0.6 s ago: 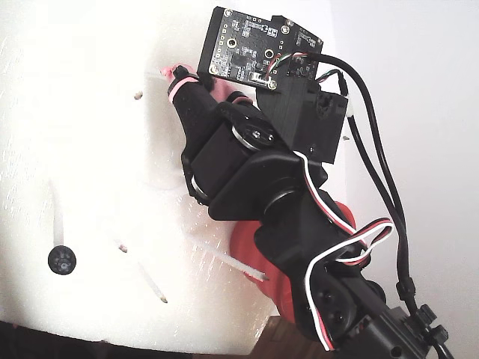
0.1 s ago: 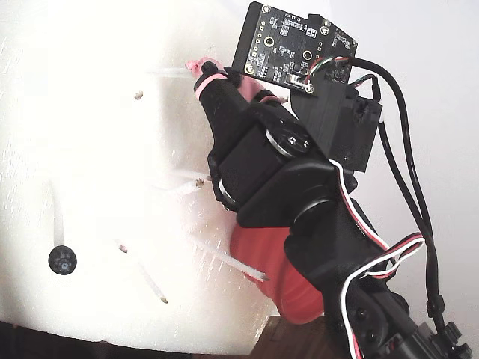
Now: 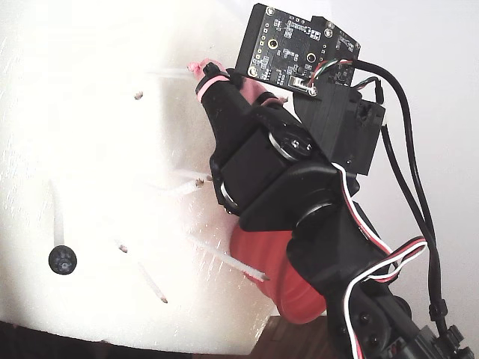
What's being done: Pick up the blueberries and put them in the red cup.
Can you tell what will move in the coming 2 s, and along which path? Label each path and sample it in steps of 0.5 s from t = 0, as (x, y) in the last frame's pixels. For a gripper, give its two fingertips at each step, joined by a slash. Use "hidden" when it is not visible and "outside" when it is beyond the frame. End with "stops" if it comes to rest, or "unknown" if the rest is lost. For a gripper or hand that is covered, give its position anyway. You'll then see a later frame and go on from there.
dark blueberry: (231, 80) (240, 110) (250, 135) (272, 159) (290, 178)
black gripper with pink fingertips: (201, 70)/(243, 79) (210, 99)/(251, 110) (222, 125)/(261, 136) (245, 148)/(284, 158) (263, 167)/(302, 175)

